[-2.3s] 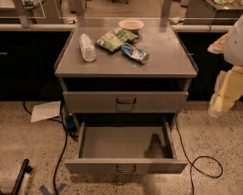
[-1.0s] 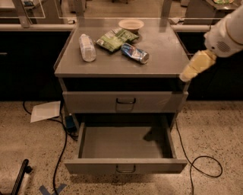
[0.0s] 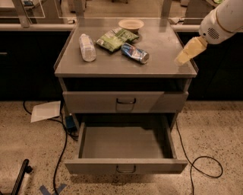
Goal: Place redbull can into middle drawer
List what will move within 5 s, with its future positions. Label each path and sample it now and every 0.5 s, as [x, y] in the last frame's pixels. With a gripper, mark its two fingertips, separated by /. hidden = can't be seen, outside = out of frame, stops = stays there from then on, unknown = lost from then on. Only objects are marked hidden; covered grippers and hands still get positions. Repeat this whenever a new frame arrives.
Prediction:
blue and silver Red Bull can: [135, 53] [135, 53] [135, 53] [135, 53] [135, 53] [135, 53] [135, 53] [134, 53] [134, 53] [138, 57] [148, 62]
robot gripper with yellow fingers: [177, 63]/[196, 42] [163, 63]/[180, 44] [145, 61]/[161, 44] [136, 63]/[151, 46] [130, 66]/[144, 49] [130, 66]/[143, 50] [131, 64]/[141, 51] [133, 62]/[140, 51] [134, 62]/[140, 51] [140, 66]/[146, 55] [152, 73]/[158, 60]

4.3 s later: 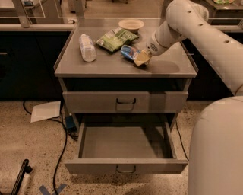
blue and silver Red Bull can: [135, 55] [145, 60] [150, 66] [154, 71] [158, 77] [156, 93] [155, 108] [152, 121] [148, 128] [143, 134] [141, 138]
robot gripper with yellow fingers: [136, 64]/[142, 53] [148, 70]/[154, 58] [154, 77]/[161, 64] [157, 84]/[165, 71] [161, 91]/[169, 78] [158, 106]/[166, 95] [155, 121]/[164, 112] [152, 133]/[160, 124] [147, 138]/[155, 130] [143, 143]/[150, 135] [140, 145]/[147, 138]

